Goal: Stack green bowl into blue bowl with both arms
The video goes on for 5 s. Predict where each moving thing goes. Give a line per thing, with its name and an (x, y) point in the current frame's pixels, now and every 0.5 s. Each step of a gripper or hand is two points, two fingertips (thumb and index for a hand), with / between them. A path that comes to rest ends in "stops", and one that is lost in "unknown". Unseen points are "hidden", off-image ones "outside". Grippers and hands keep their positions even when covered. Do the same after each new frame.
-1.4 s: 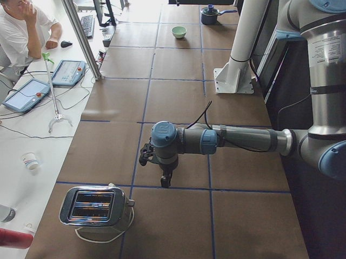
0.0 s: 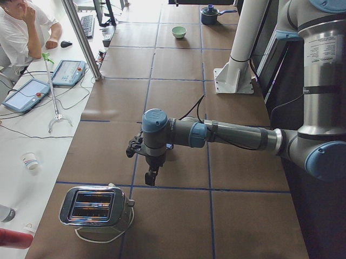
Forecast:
blue bowl: (162, 144) (162, 144) (162, 144) (162, 144) (158, 125) (153, 105) (156, 89) (167, 78) (170, 77) stops
left gripper: (150, 185)/(153, 181) (152, 176)/(155, 172) (155, 167)/(157, 162) (158, 159)/(159, 152) (156, 137)/(157, 131) (155, 114)/(156, 110) (159, 97)/(160, 94) (170, 86)/(171, 83) (167, 88)/(168, 86) (161, 95)/(162, 92) (155, 123)/(156, 120)
right gripper: (177, 6)/(177, 5) (178, 7)/(178, 6) (178, 8)/(178, 6) (178, 9)/(178, 7) (178, 9)/(178, 7) (177, 9)/(177, 7) (177, 9)/(177, 7) (177, 9)/(177, 7) (175, 8)/(176, 7) (174, 8)/(174, 7) (175, 13)/(175, 12)
hand on the right: (47, 44)/(48, 48) (42, 33)/(44, 34) (38, 23)/(39, 21) (34, 13)/(35, 7) (35, 12)/(37, 6) (36, 12)/(39, 6) (35, 11)/(37, 4) (32, 9)/(32, 2) stops

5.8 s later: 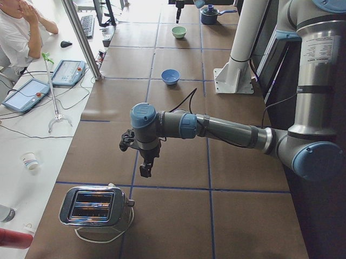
green bowl: (179, 32) (179, 32) (177, 35) (173, 45) (168, 54) (166, 63) (169, 70) (170, 73) (170, 74) stops
left gripper: (145, 177)/(148, 174) (147, 178)/(150, 175) (148, 179)/(151, 176) (148, 177)/(151, 175) (148, 175)/(151, 173) (148, 174)/(151, 172) (148, 173)/(151, 172) (148, 173)/(151, 172) (148, 174)/(151, 172) (148, 175)/(152, 173) (155, 183)/(159, 181)
right gripper: (177, 23)/(178, 22) (178, 27)/(179, 25) (178, 32)/(179, 30) (174, 41)/(175, 39) (170, 51)/(172, 48) (169, 59)/(170, 57) (172, 66)/(174, 63) (169, 65)/(172, 62) (166, 64)/(169, 59) (163, 59)/(167, 54) (164, 31)/(166, 28)
hand on the left: (19, 10)/(21, 2) (22, 12)/(24, 6) (24, 12)/(25, 8) (22, 12)/(24, 7) (19, 12)/(22, 5) (18, 12)/(21, 4) (19, 12)/(20, 4) (18, 12)/(20, 5) (17, 12)/(20, 7) (17, 12)/(20, 8) (22, 12)/(25, 7)
hand on the right: (29, 9)/(25, 2) (34, 9)/(32, 2) (37, 8)/(36, 2) (34, 7)/(32, 2) (31, 6)/(28, 1) (29, 5)/(26, 1) (30, 6)/(26, 1) (30, 6)/(28, 1) (31, 6)/(30, 1) stops

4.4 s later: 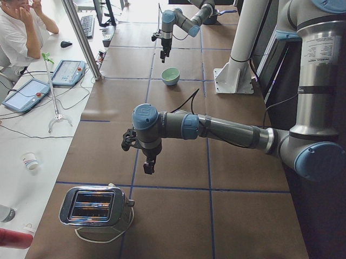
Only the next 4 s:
left gripper: (148, 174)/(151, 172) (154, 182)/(158, 180) (161, 191)/(164, 188) stops
right gripper: (163, 63)/(167, 57) (164, 34)/(166, 31) (165, 7)/(166, 5) (175, 4)/(176, 3) stops
hand on the left: (17, 12)/(20, 8) (22, 12)/(24, 8) (26, 12)/(29, 7) (25, 13)/(28, 7) (24, 14)/(26, 8) (23, 14)/(25, 9) (25, 14)/(25, 9) (24, 14)/(25, 9) (22, 15)/(24, 10)

